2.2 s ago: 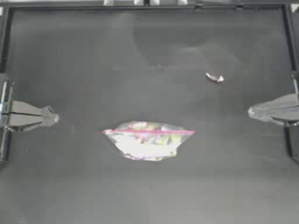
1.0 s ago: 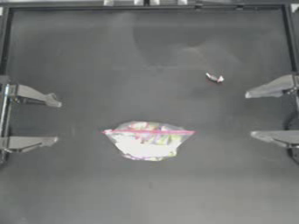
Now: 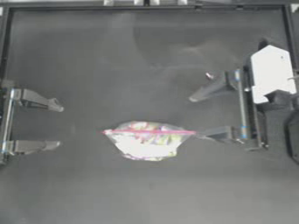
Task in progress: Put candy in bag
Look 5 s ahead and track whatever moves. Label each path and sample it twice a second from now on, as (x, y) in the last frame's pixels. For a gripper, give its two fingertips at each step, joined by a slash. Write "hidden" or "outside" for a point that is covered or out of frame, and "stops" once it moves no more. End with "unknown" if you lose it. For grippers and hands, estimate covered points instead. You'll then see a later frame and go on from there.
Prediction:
left gripper: (63, 109)/(60, 143) (63, 110)/(60, 143) (62, 110)/(60, 142) (61, 110)/(59, 141) (58, 110)/(56, 142) stops
right gripper: (189, 99)/(195, 135) (170, 97)/(173, 133) (150, 96)/(151, 131) (129, 99)/(128, 133) (112, 112)/(112, 142) (106, 117)/(107, 144) (105, 120)/(107, 143) (105, 122)/(107, 141) (106, 125)/(107, 139) (107, 128)/(108, 138) (107, 130)/(108, 136)

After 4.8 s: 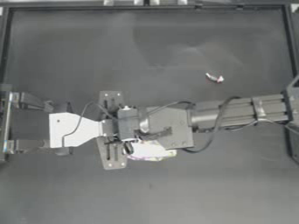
clear zip bag with pink seal: (148, 141) (148, 141) (148, 141) (148, 141) (150, 141) (153, 142) (155, 143) stops
left gripper: (57, 111)/(56, 142) (57, 111)/(56, 142) (57, 111)/(56, 143) (57, 112)/(56, 143) (60, 112)/(58, 143) (71, 113)/(70, 142) (86, 114)/(86, 143) (105, 116)/(104, 145) (118, 120)/(116, 148) (122, 122)/(121, 147) (123, 124)/(121, 145)
right gripper: (107, 129)/(108, 137) (107, 131)/(108, 135) (107, 132)/(108, 135) (108, 133)/(108, 135) (113, 132)/(114, 135) (122, 132)/(122, 134) (128, 131)/(129, 134) (130, 131)/(131, 134) stops

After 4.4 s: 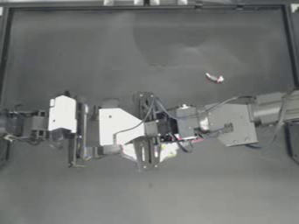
left gripper: (122, 122)/(121, 148) (123, 124)/(121, 145) (123, 126)/(122, 143) (123, 128)/(122, 141) (123, 129)/(122, 139) (123, 134)/(122, 138) (122, 135)/(122, 137) (121, 134)/(120, 137) stops
right gripper: (131, 131)/(131, 134) (131, 131)/(131, 134) (131, 131)/(131, 134) (131, 131)/(131, 134) (131, 131)/(131, 134) (131, 132)/(131, 135) (132, 133)/(132, 136) (136, 134)/(136, 137) (143, 134)/(143, 137) (156, 135)/(156, 138) (170, 136)/(170, 138)

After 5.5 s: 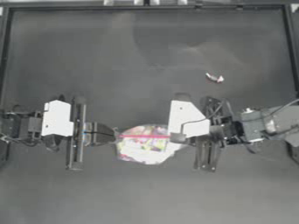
clear zip bag with pink seal: (152, 144) (153, 143) (154, 143) (155, 143) (157, 139) (157, 134) (155, 131) (153, 129) (153, 131) stops
left gripper: (119, 134)/(119, 137) (120, 134)/(119, 137) (120, 134)/(120, 137) (121, 133)/(121, 136) (123, 132)/(122, 135) (123, 129)/(123, 132) (123, 126)/(122, 129) (122, 123)/(122, 126) (124, 125)/(123, 127) (126, 125)/(126, 128) (128, 126)/(127, 129)
right gripper: (185, 136)/(185, 138) (199, 135)/(198, 138) (201, 134)/(200, 137) (203, 133)/(203, 135) (203, 128)/(202, 131) (198, 123)/(198, 126) (193, 120)/(193, 123) (189, 119)/(189, 121) (186, 121)/(186, 124) (184, 122)/(184, 125) (184, 123)/(183, 126)

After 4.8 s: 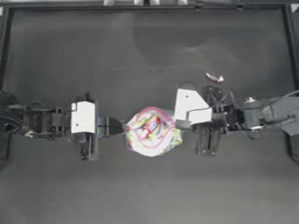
right gripper: (184, 123)/(183, 126) (184, 123)/(183, 126) (184, 117)/(182, 133) (189, 105)/(185, 135) (203, 92)/(196, 125) (214, 78)/(209, 112) (221, 59)/(217, 92) (225, 51)/(218, 80) (222, 50)/(214, 77) (215, 58)/(207, 82) (213, 65)/(207, 84)

